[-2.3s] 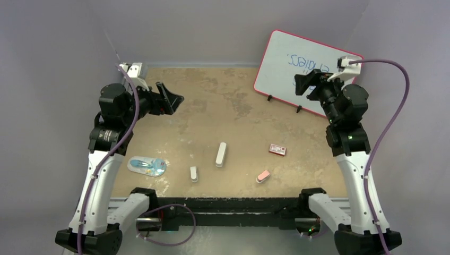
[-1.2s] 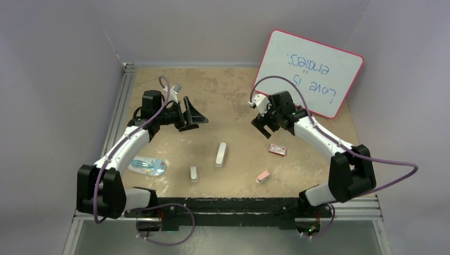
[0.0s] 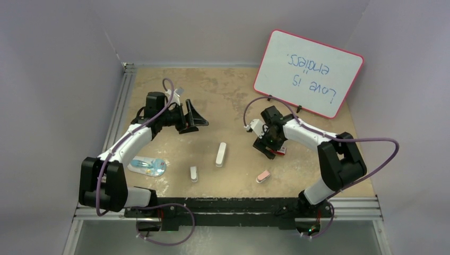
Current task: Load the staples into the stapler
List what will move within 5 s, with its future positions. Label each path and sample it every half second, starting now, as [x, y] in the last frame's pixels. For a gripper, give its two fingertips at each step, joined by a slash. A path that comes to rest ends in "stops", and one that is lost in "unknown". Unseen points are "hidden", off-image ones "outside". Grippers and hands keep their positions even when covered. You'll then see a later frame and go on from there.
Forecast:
red and white staple box: [278, 149] [278, 153] [278, 154] [278, 152] [278, 151] [278, 151] [278, 152] [278, 152] [270, 143] [253, 133] [248, 131]
robot's left gripper: [199, 128]/[208, 123] [199, 129]/[208, 123] [199, 129]/[208, 123] [199, 129]/[208, 124] [199, 130]/[208, 124] [199, 131]/[208, 125] [198, 132]/[208, 126] [198, 132]/[208, 126] [198, 133]/[208, 127] [192, 132]/[201, 123] [190, 132]/[200, 123]
robot's right gripper: [269, 158]/[276, 145] [272, 156]/[280, 143] [272, 156]/[280, 143] [273, 157]/[278, 150] [265, 143]/[267, 140] [262, 150]/[272, 136] [271, 154]/[283, 143] [273, 155]/[280, 149] [271, 150]/[276, 145] [246, 134]/[249, 127] [239, 123]/[250, 108]

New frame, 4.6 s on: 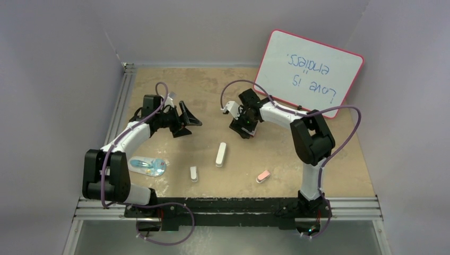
red and white staple box: [248, 131] [248, 131] [248, 130] [248, 130] [248, 130] [247, 131] [243, 132] [238, 133] [234, 133] stops
robot's left gripper: [192, 132]/[201, 123] [188, 130]/[199, 122] [187, 122]/[198, 115] [201, 122]/[208, 114] [215, 122]/[220, 116] [224, 124]/[227, 119] [226, 126]/[230, 121] [225, 128]/[228, 124] [226, 128]/[227, 127] stops
robot's right gripper: [243, 137]/[248, 125] [239, 110]/[253, 97] [255, 110]/[271, 105] [247, 125]/[255, 116] [247, 134]/[254, 124] [248, 135]/[252, 129] [245, 135]/[249, 127] [240, 137]/[242, 131] [235, 137]/[237, 131] [233, 137]/[235, 131] [230, 135]/[233, 128]

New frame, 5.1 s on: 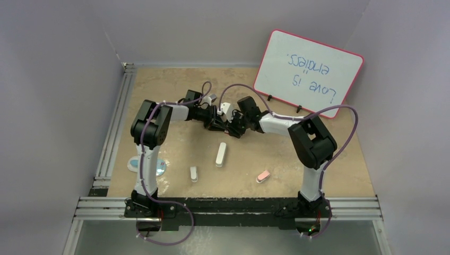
robot's left gripper: [227, 129]/[228, 128] [226, 130]/[227, 128] [227, 128]/[228, 127] [226, 127]/[227, 126] [223, 128]/[225, 126] [223, 129]/[225, 126] [223, 129]/[224, 127] [221, 127]/[222, 126] [221, 127]/[221, 126] [214, 122]/[214, 122] [218, 125]/[221, 122]

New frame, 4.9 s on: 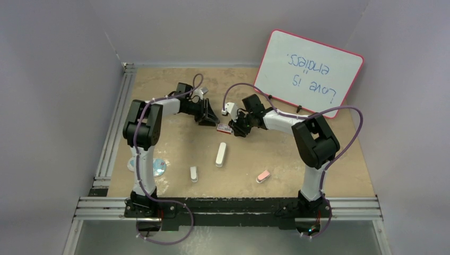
red and white staple box: [224, 128] [224, 129] [224, 129] [220, 127] [212, 125] [209, 121] stops
robot's left gripper: [216, 124]/[220, 121] [219, 126]/[221, 124] [220, 126]/[221, 125] [215, 125]/[216, 125] [207, 121]/[207, 121] [198, 114]/[204, 113] [187, 96]/[201, 95] [190, 101]/[203, 102] [194, 107]/[205, 107] stops
robot's right gripper: [235, 134]/[237, 129] [235, 134]/[237, 129] [235, 134]/[237, 129] [235, 134]/[237, 129] [235, 134]/[237, 129] [235, 135]/[242, 123] [240, 101]/[253, 94] [235, 122]/[247, 123] [235, 132]/[245, 133] [233, 128]/[242, 129] [237, 131]/[242, 131]

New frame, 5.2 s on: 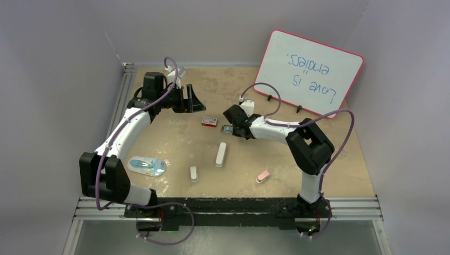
robot's left gripper: [194, 108]/[205, 108] [195, 108]/[205, 108] [195, 109]/[205, 108] [193, 108]/[204, 107] [184, 102]/[197, 101] [181, 102]/[194, 100] [181, 103]/[194, 101] [186, 112]/[198, 108] [191, 129]/[201, 124] [200, 142]/[208, 137] [203, 148]/[211, 143]
robot's right gripper: [239, 131]/[243, 132] [242, 130]/[242, 130] [245, 124]/[246, 124] [240, 118]/[249, 119] [220, 144]/[234, 144] [218, 165]/[229, 166] [217, 159]/[224, 159] [219, 148]/[225, 148] stops

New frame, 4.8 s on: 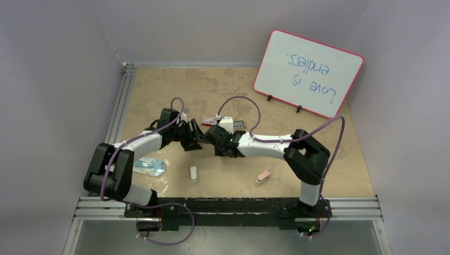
robot's left gripper: [202, 147]/[210, 141] [205, 148]/[211, 144] [211, 153]/[215, 150] [212, 154]/[216, 150] [216, 151]/[216, 150] [214, 154]/[215, 153] [215, 157]/[216, 157] stops
robot's right gripper: [219, 150]/[225, 150] [218, 149]/[224, 148] [219, 143]/[224, 143] [218, 146]/[223, 146] [217, 143]/[222, 144] [225, 129]/[230, 130] [224, 118]/[229, 119] [221, 118]/[227, 119] [219, 125]/[231, 127] [211, 128]/[223, 130] [211, 132]/[222, 134]

